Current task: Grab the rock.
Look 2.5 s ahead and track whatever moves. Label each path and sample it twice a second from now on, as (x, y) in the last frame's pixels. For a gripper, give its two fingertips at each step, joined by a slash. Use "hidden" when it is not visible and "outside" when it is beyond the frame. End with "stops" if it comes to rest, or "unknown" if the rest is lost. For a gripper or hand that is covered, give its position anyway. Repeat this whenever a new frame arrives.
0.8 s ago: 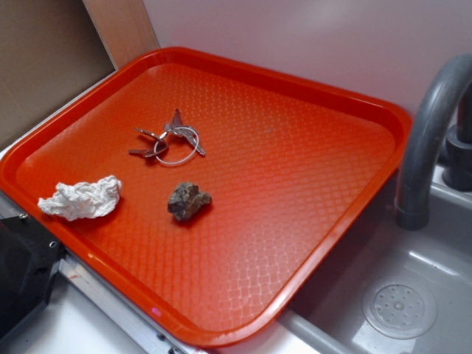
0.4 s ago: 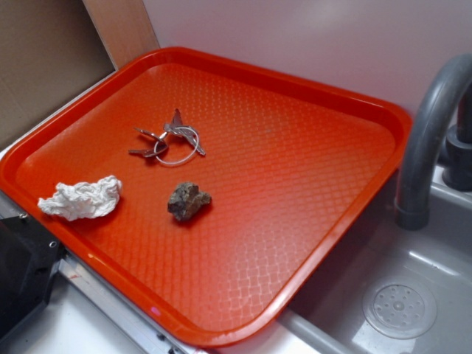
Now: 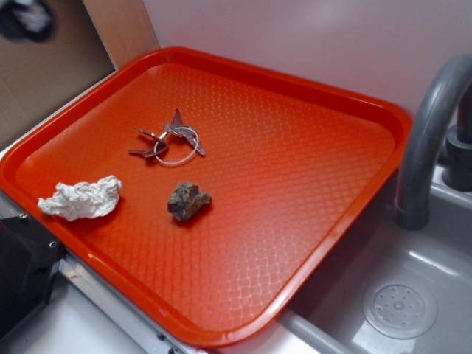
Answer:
gray-brown rock: (188, 201) (188, 201) (188, 201) (187, 204) (185, 208) (184, 212)
robot's right gripper: outside/(40, 29) (112, 78)/(167, 84) (156, 130)/(201, 148) (183, 173)/(222, 196) (194, 202)/(231, 226) (179, 202)/(207, 225)

